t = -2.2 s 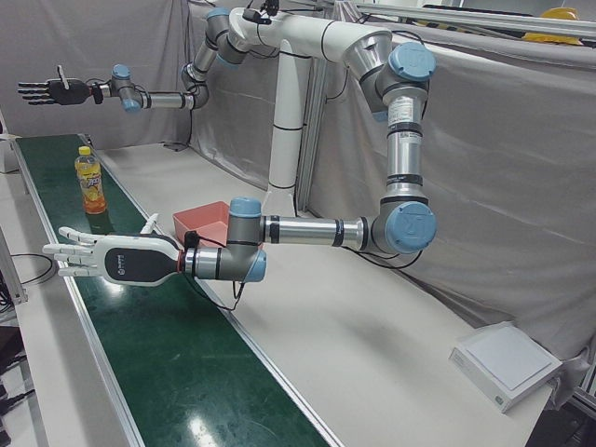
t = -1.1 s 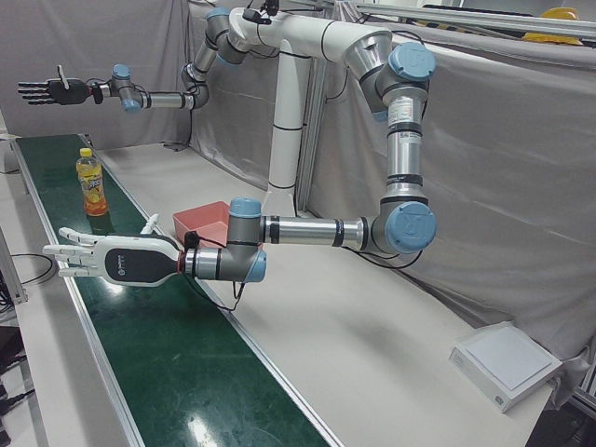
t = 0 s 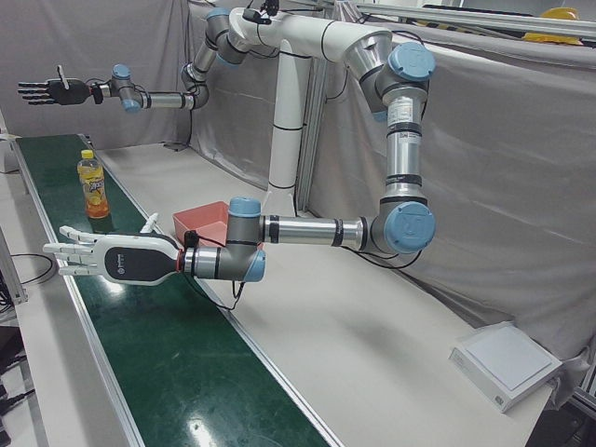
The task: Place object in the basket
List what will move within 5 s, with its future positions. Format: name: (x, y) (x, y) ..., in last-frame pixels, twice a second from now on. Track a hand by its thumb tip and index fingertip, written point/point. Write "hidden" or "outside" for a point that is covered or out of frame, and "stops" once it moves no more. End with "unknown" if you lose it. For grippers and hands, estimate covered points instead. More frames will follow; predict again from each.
orange drink bottle with yellow cap: (93, 185) (94, 187) (95, 188) (95, 188) (96, 190) (96, 191) (97, 192) (98, 192) stops
right robot hand: (156, 214)/(61, 229) (156, 213)/(61, 228) (156, 213)/(61, 228) (156, 213)/(60, 228) (156, 213)/(60, 227) (155, 210)/(60, 223) (152, 205)/(61, 217) (150, 201)/(61, 211) (149, 191)/(62, 199) (148, 181)/(63, 187) (149, 183)/(65, 190)

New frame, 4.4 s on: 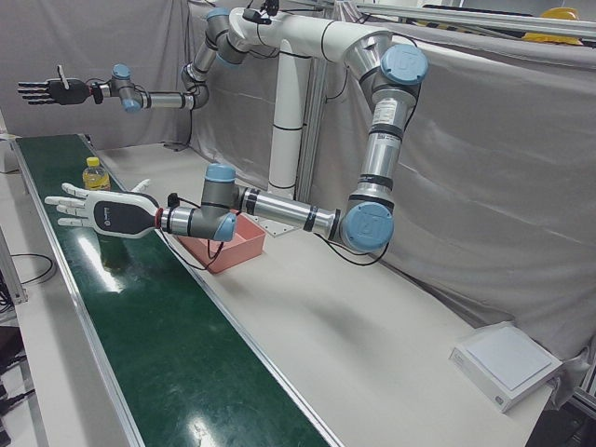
orange drink bottle with yellow cap: (100, 195) (100, 196) (101, 197) (102, 198) (103, 199) (104, 200) (104, 201) (105, 202) (106, 202) (119, 195) (133, 186)
right robot hand: (148, 181)/(62, 186) (149, 183)/(65, 189) (148, 185)/(65, 192) (141, 185)/(57, 193) (137, 185)/(54, 192) (138, 184)/(57, 191) (139, 184)/(61, 189) (133, 185)/(70, 188) (126, 187)/(79, 186) (135, 180)/(94, 179) (145, 172)/(109, 171)

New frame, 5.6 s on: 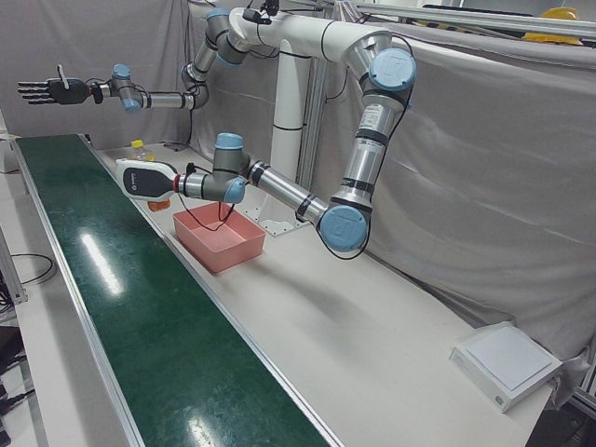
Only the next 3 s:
orange drink bottle with yellow cap: (149, 177) (170, 184) (192, 192) (207, 201) (215, 213) (223, 224) (231, 230)
right robot hand: (157, 162)/(126, 161) (178, 170)/(149, 169) (199, 177)/(173, 177) (216, 177)/(186, 179) (229, 168)/(186, 175) (242, 159)/(187, 170) (245, 156)/(187, 168)

